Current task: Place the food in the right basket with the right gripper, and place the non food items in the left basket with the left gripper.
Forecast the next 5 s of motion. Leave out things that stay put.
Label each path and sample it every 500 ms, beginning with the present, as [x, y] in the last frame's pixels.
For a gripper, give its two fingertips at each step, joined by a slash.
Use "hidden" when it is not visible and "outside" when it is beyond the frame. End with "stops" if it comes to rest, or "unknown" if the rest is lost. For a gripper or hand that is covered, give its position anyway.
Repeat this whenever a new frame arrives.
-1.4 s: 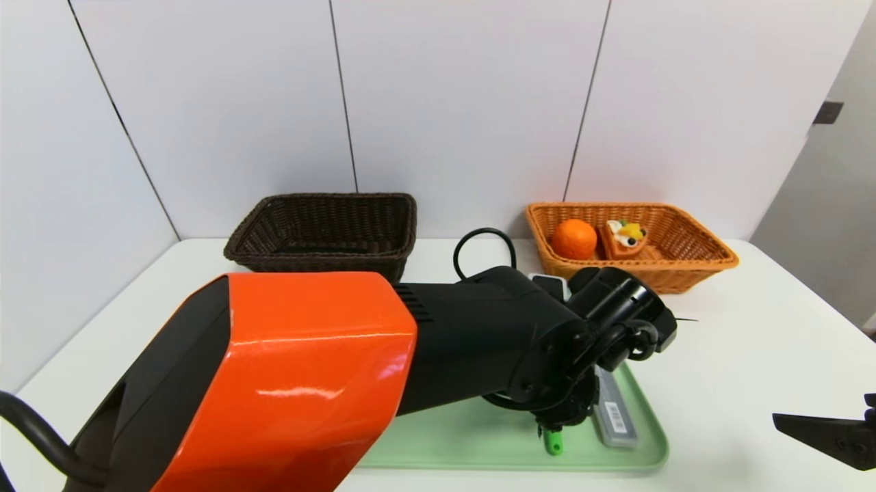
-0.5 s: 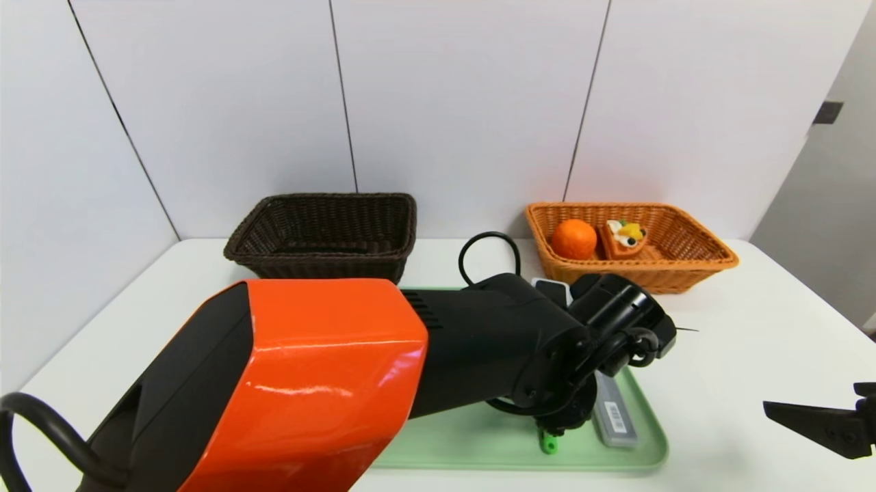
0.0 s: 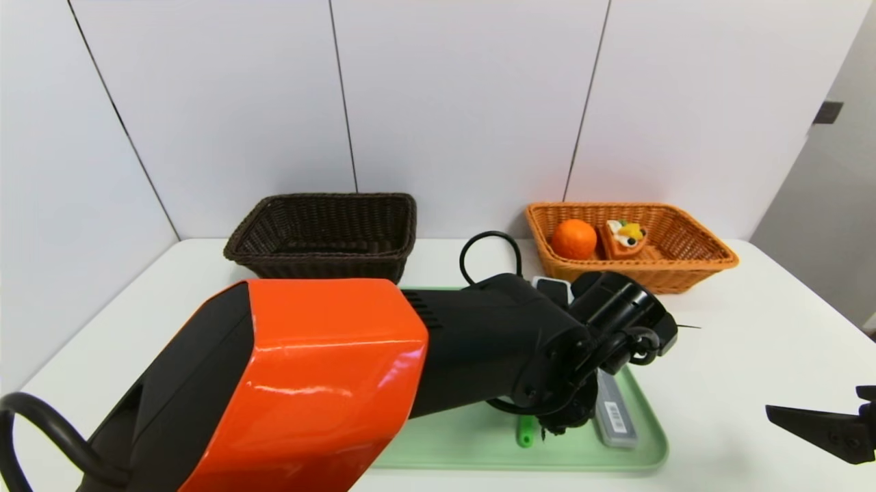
pasta server with green handle: [532, 391] [480, 313] [427, 235] [369, 186] [302, 195] [305, 223] [324, 242] [330, 244] stops
left gripper: [547, 379]/[545, 437] [491, 305]/[484, 346] [435, 231]/[423, 254] [375, 184]/[361, 195] [309, 193]/[297, 202] [312, 220]/[299, 230] [333, 216]/[289, 254] [301, 96]/[261, 151] [269, 72]/[238, 128] [237, 192]/[219, 226] [206, 311]/[201, 324]
right gripper: [768, 417]/[765, 407] [770, 415]/[768, 405] [773, 413]/[770, 403] [773, 405]/[770, 396] [766, 387]/[764, 377] [765, 396]/[762, 386] [762, 406]/[760, 396] [726, 304]/[725, 296] [685, 257]/[700, 253] [639, 291]/[691, 293] [593, 326]/[683, 334]

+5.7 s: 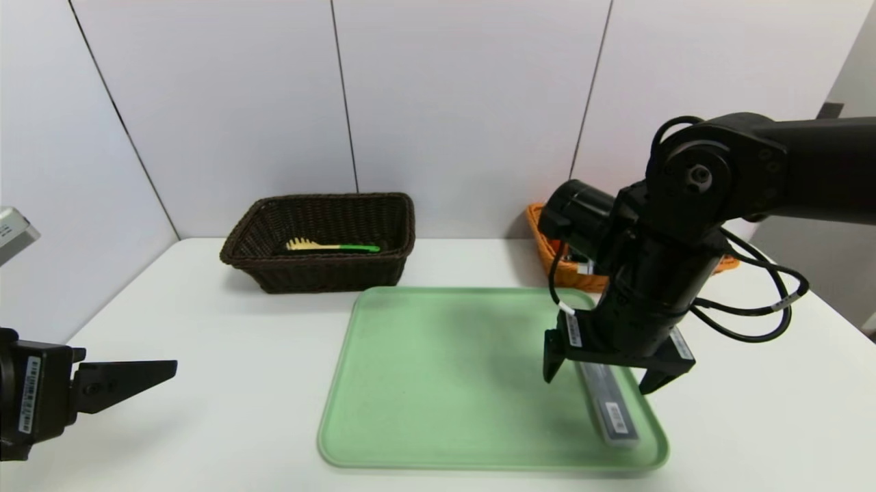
long grey plastic case: [604, 391] [604, 391] [604, 391] [604, 391] [604, 391] [599, 390] [592, 386] [574, 359] [486, 254] [404, 163] [385, 178]
right gripper: [547, 381]/[643, 394] [550, 383]/[639, 394] [550, 387]/[637, 398] [550, 389]/[637, 399] [549, 394]/[634, 400] [559, 397]/[623, 400] [574, 397]/[612, 398] [559, 372]/[594, 372] [472, 265]/[501, 264] [391, 174]/[414, 172] [372, 191]/[396, 189]

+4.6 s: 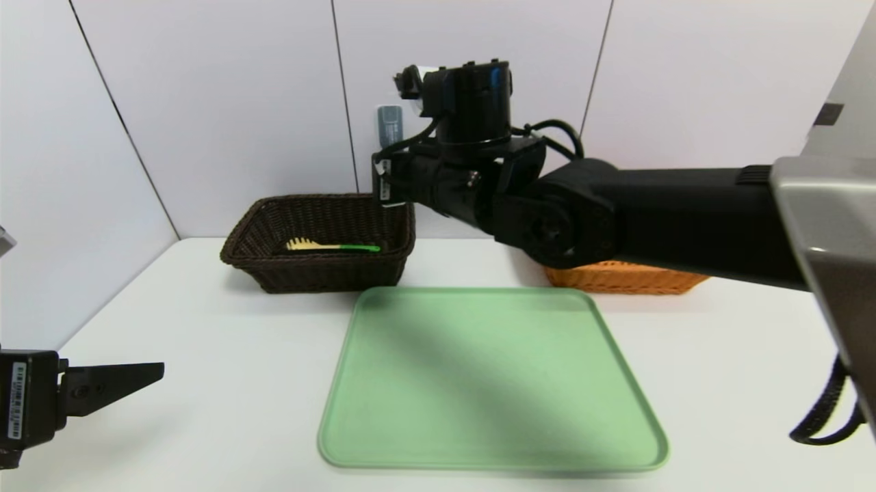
long grey plastic case: [391, 156] [383, 184] [379, 225] [382, 245] stops
left gripper: [163, 365]/[162, 374] [165, 362]/[164, 371] [172, 356]/[171, 366] [175, 311]/[175, 321] [147, 258]/[147, 268] [89, 217]/[90, 227] outside outside outside outside outside
right gripper: [379, 168]/[402, 167] [371, 196]/[394, 195] [356, 217]/[399, 214] [348, 177]/[407, 174] [485, 138]/[506, 131] [753, 222]/[755, 214] outside outside outside outside outside

